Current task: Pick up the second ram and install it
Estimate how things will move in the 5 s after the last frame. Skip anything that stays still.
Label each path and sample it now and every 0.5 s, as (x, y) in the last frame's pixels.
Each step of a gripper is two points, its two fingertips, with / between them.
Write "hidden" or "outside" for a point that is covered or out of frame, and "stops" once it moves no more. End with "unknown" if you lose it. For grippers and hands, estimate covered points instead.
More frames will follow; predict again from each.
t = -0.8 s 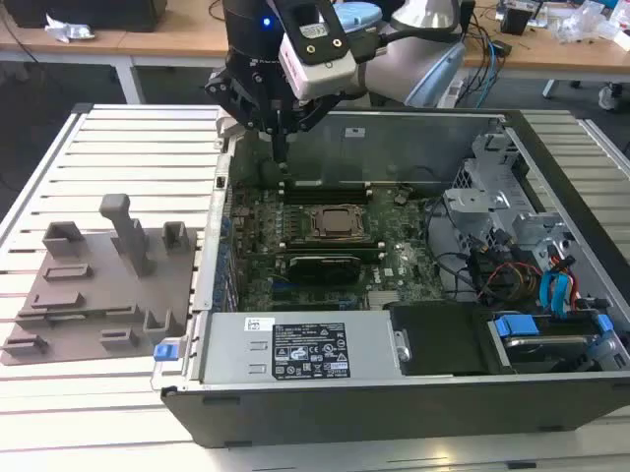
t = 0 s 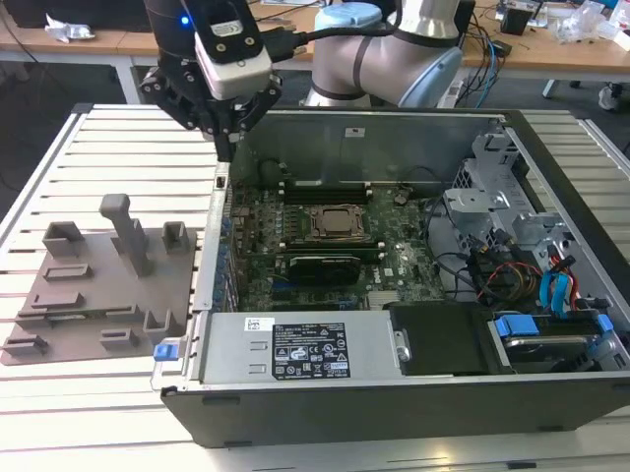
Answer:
gripper: (229, 156)/(229, 156) (207, 157)/(207, 157) (200, 158)/(199, 158) (188, 160)/(188, 160) (170, 163)/(170, 163) (159, 166)/(159, 166) (151, 172)/(151, 172) (144, 178)/(143, 178) (135, 187)/(134, 187) (128, 194)/(127, 194) (118, 207)/(118, 207)

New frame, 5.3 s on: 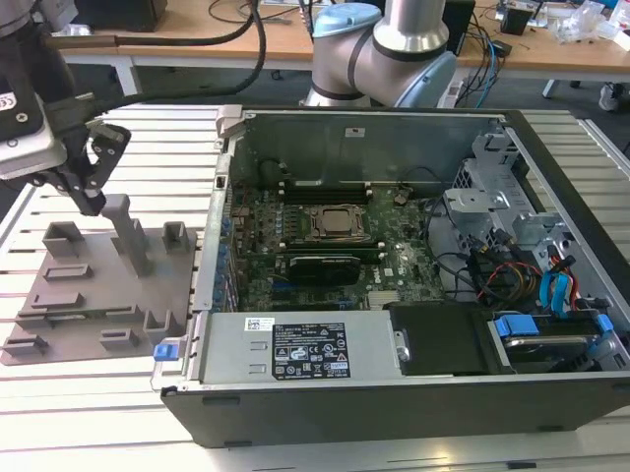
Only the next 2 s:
gripper: (92, 208)/(92, 208) (61, 210)/(61, 210) (48, 211)/(48, 211) (33, 213)/(33, 213) (24, 218)/(24, 218)

